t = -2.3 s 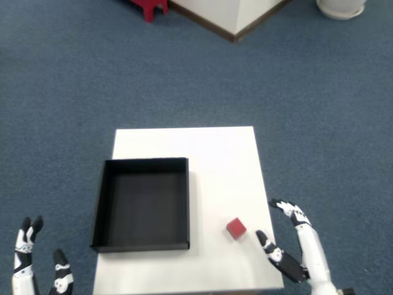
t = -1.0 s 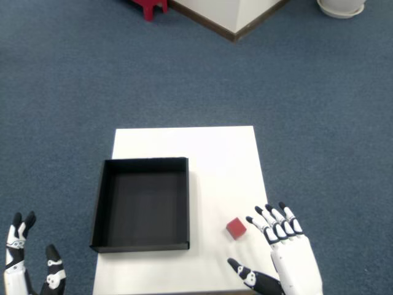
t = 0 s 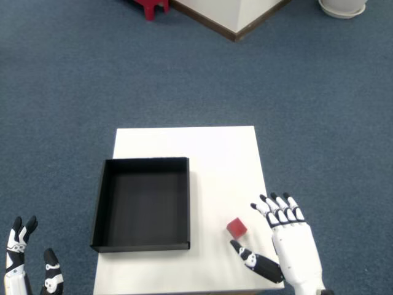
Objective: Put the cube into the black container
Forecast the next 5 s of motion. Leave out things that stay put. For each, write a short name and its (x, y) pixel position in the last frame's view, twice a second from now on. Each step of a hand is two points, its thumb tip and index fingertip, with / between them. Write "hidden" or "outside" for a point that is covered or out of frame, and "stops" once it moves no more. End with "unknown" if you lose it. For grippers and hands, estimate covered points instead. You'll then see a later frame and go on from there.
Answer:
hand on the left: (48, 251)/(18, 218) (48, 248)/(18, 216) (50, 250)/(19, 216) (52, 250)/(19, 216) (53, 245)/(19, 211) (54, 239)/(22, 205) (57, 237)/(25, 202) (60, 236)/(27, 202) (62, 238)/(29, 204) (65, 237)/(31, 205) (67, 235)/(32, 203)
hand on the right: (232, 242)/(252, 205) (235, 234)/(252, 203) (241, 236)/(257, 211) (244, 238)/(259, 218) (240, 237)/(255, 217) (233, 235)/(249, 214) (229, 241)/(245, 219) (227, 247)/(242, 226) (227, 250)/(243, 230) (228, 246)/(242, 228) (227, 242)/(241, 223)

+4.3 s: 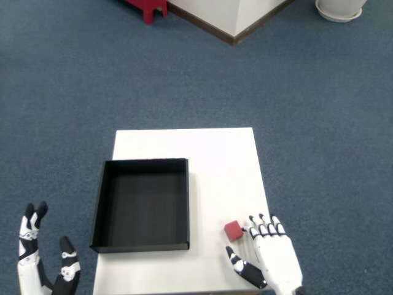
red cube: (233, 230) (233, 230) (233, 230) (233, 231) (232, 233) (230, 234) (227, 235) (226, 237) (227, 240) stops
hand on the left: (64, 238)/(30, 206) (66, 236)/(32, 204) (68, 233)/(33, 202) (74, 229)/(38, 197) (78, 224)/(42, 193) (78, 225)/(42, 193) (77, 226)/(42, 194) (77, 226)/(42, 194) (78, 225)/(42, 193) (83, 224)/(46, 194) (87, 224)/(49, 194)
hand on the right: (228, 248)/(243, 229) (227, 243)/(242, 225) (227, 239)/(241, 221) (224, 239)/(239, 221) (222, 240)/(236, 222) (219, 242)/(232, 223) (216, 244)/(229, 224) (215, 247)/(227, 226) (219, 250)/(231, 230) (221, 252)/(232, 232) (225, 252)/(233, 233)

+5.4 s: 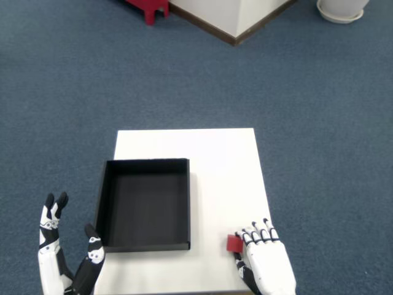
red cube: (235, 243) (234, 244) (231, 240) (229, 237) stops
hand on the left: (89, 226)/(50, 195) (87, 227)/(49, 197) (83, 228)/(45, 197) (78, 227)/(40, 196) (75, 227)/(35, 196) (73, 227)/(33, 197) (72, 227)/(30, 197) (72, 227)/(31, 198) (76, 227)/(35, 197) (80, 227)/(40, 196) (82, 226)/(42, 196)
hand on the right: (235, 253)/(236, 234) (236, 253)/(233, 234) (235, 249)/(233, 239) (226, 245)/(231, 229) (212, 242)/(226, 208) (212, 243)/(227, 208) (216, 246)/(230, 213) (220, 250)/(233, 218) (223, 253)/(235, 222) (227, 256)/(238, 226) (225, 254)/(236, 225)

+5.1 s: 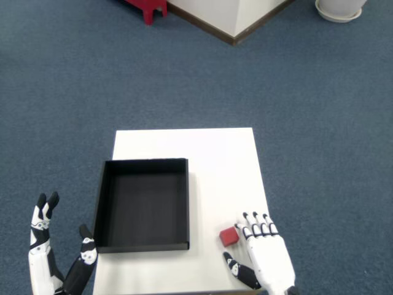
red cube: (229, 237) (229, 237) (229, 237) (229, 237) (228, 237) (226, 237) (225, 237) (222, 237) (220, 238) (209, 231) (198, 224)
hand on the right: (225, 253)/(236, 225) (224, 252)/(235, 223) (224, 252)/(234, 223) (224, 251)/(233, 223) (224, 251)/(231, 224) (223, 250)/(231, 226) (224, 250)/(232, 229) (225, 250)/(234, 237) (227, 250)/(235, 253) (224, 253)/(234, 239) (221, 256)/(233, 226)

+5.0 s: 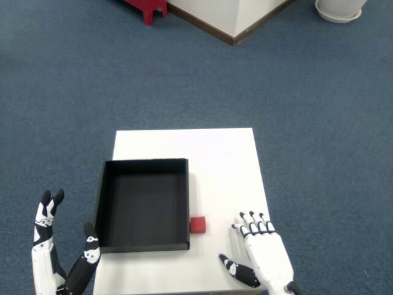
hand on the left: (88, 224)/(47, 192) (90, 225)/(48, 193) (88, 224)/(48, 191) (88, 222)/(48, 186) (88, 220)/(49, 182) (89, 222)/(51, 181) (91, 229)/(57, 181) (92, 231)/(62, 182) (90, 228)/(65, 183) (88, 227)/(65, 183) (84, 227)/(61, 184)
hand on the right: (221, 256)/(233, 226) (215, 252)/(229, 220) (206, 240)/(219, 206) (203, 239)/(213, 207) (200, 239)/(207, 207) (200, 242)/(206, 211) (203, 243)/(209, 214) (204, 243)/(210, 214) (204, 242)/(210, 214) (202, 241)/(207, 213) (196, 240)/(200, 210)

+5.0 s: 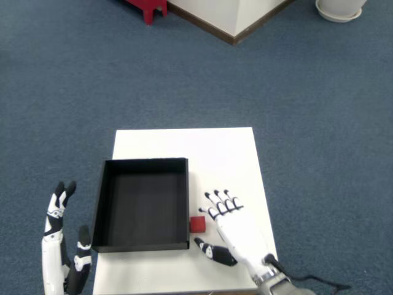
hand on the left: (84, 227)/(61, 184) (80, 227)/(56, 183) (84, 226)/(60, 182) (87, 225)/(64, 182) (90, 225)/(68, 181) (93, 224)/(71, 179) (94, 223)/(72, 179) (95, 222)/(72, 178) (95, 222)/(72, 178) (97, 224)/(74, 179) (100, 227)/(77, 183)
hand on the right: (196, 240)/(200, 210) (193, 237)/(197, 206) (198, 237)/(202, 212) (203, 237)/(207, 218) (207, 237)/(210, 222) (206, 237)/(209, 216) (203, 241)/(208, 211) (198, 242)/(203, 208) (198, 245)/(203, 212) (199, 247)/(203, 214) (200, 247)/(204, 216)

